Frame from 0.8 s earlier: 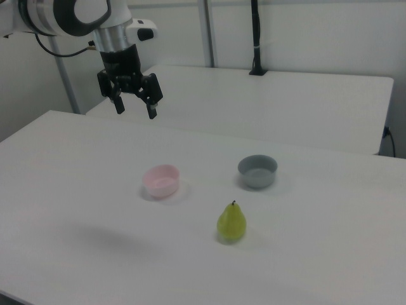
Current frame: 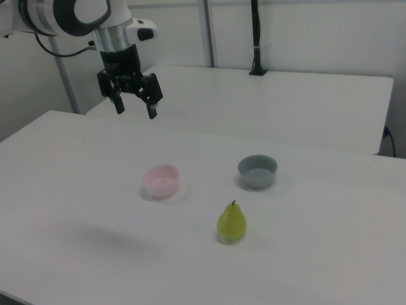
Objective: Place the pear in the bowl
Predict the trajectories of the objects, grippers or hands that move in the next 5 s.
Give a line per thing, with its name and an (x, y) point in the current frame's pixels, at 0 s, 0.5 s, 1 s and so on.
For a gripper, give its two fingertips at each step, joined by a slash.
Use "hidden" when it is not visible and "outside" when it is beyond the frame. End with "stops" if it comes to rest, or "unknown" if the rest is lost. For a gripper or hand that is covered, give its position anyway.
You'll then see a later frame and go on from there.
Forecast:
green pear: (232, 223) (232, 223) (232, 223) (232, 223) (232, 223) (232, 223) (230, 218) (224, 203) (218, 187) (202, 168) (174, 144)
robot gripper: (121, 113)/(153, 118) (125, 114)/(159, 118) (132, 117)/(169, 119) (165, 140)/(205, 140) (187, 169)/(226, 171) (203, 197)/(240, 201) (212, 204)/(245, 208) (209, 193)/(238, 197) (206, 182)/(232, 185) (191, 164)/(214, 168) (164, 140)/(185, 144)

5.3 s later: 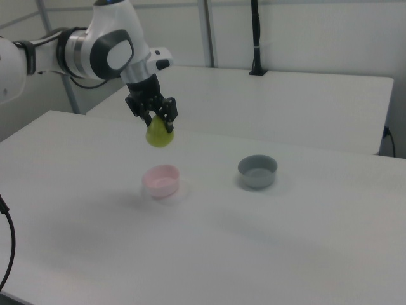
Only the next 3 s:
green pear: (159, 132) (160, 155) (161, 167) (162, 175) stops
robot gripper: (150, 126)/(170, 132) (151, 150)/(170, 155) (152, 162)/(171, 166) (152, 170)/(172, 174) (143, 151)/(166, 155) (135, 132)/(161, 137) (129, 119)/(157, 125)

